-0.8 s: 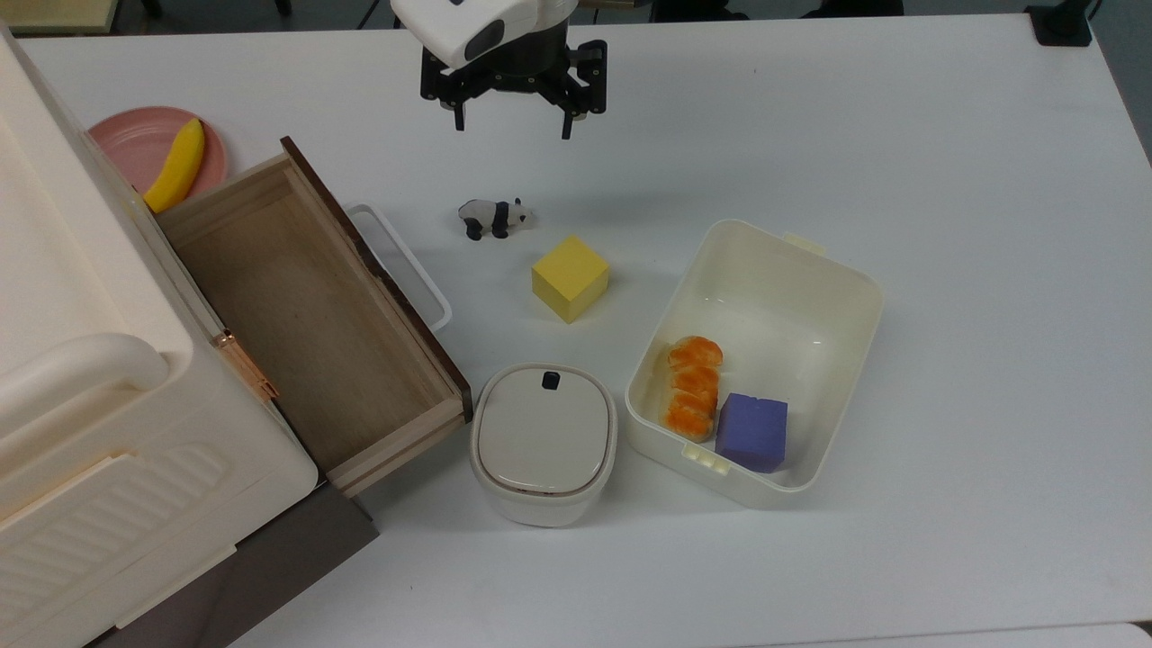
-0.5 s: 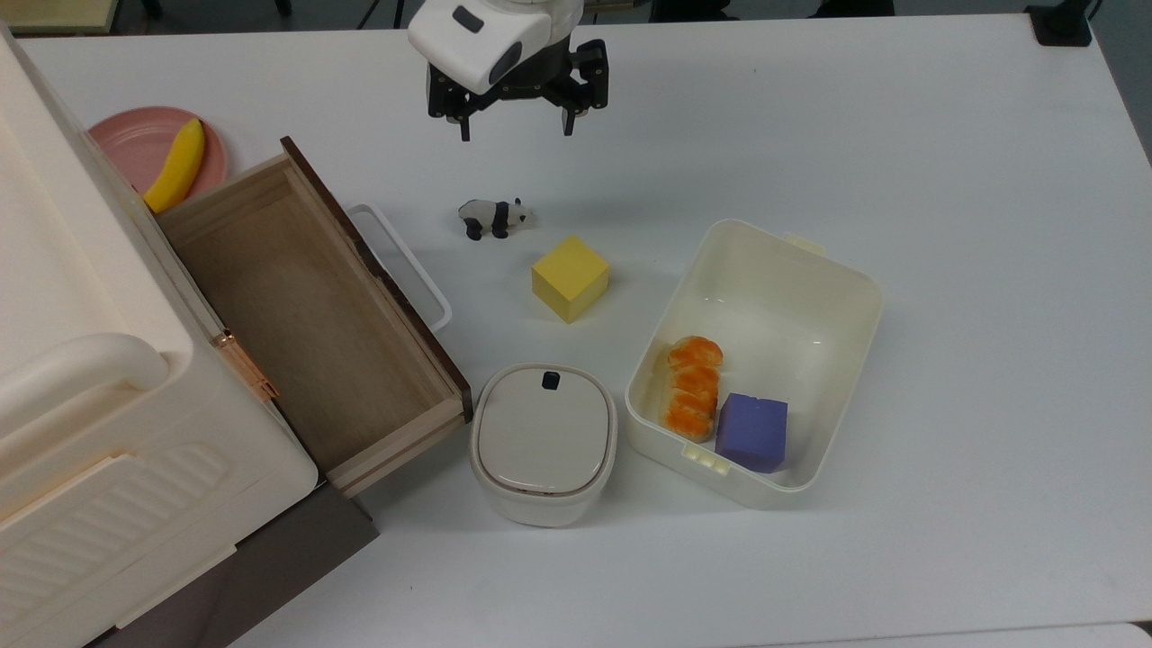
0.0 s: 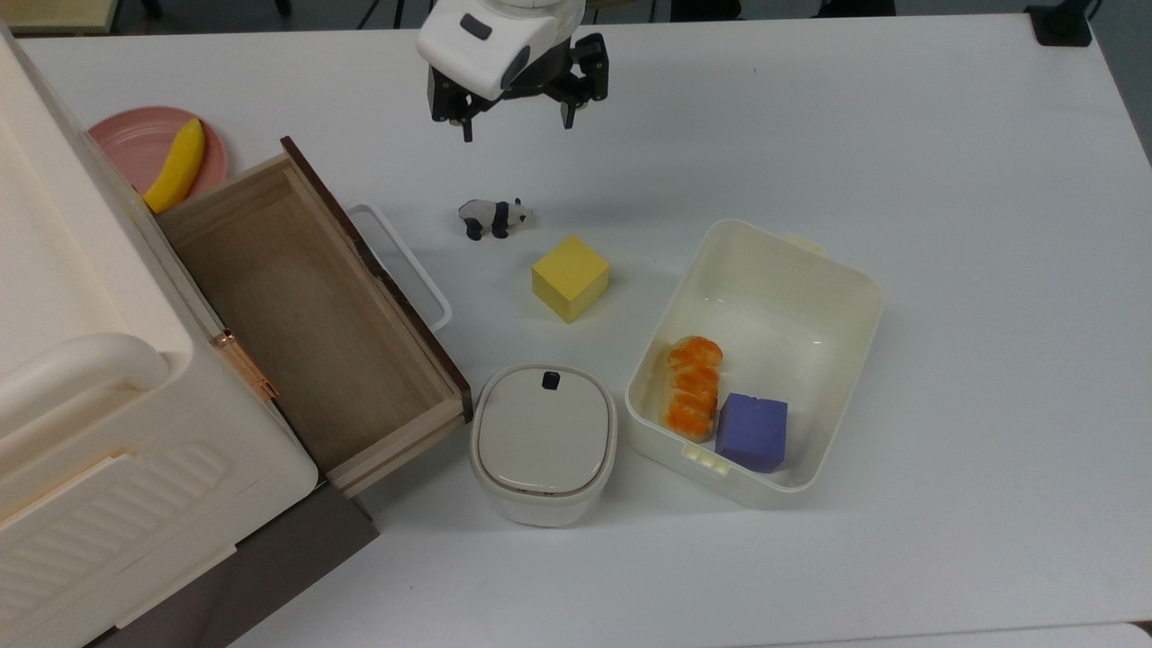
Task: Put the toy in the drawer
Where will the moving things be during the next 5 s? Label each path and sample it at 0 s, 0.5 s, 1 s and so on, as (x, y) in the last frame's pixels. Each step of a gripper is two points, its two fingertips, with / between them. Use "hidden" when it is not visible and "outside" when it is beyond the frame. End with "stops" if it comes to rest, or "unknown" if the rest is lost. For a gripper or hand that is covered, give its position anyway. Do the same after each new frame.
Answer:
black and white panda toy: (493, 218) (493, 218) (493, 218) (493, 218) (495, 213) (491, 201) (469, 191) (402, 216) (342, 270) (335, 325) (342, 344)
gripper: (469, 133)/(560, 119) (464, 151)/(535, 107) (476, 204)/(532, 154) (486, 224)/(531, 175) (492, 241)/(526, 197) (510, 230)/(520, 212) (514, 203)/(529, 185) (417, 225)/(442, 212) (326, 287)/(356, 279) (310, 316)/(369, 301) (320, 269)/(425, 257)

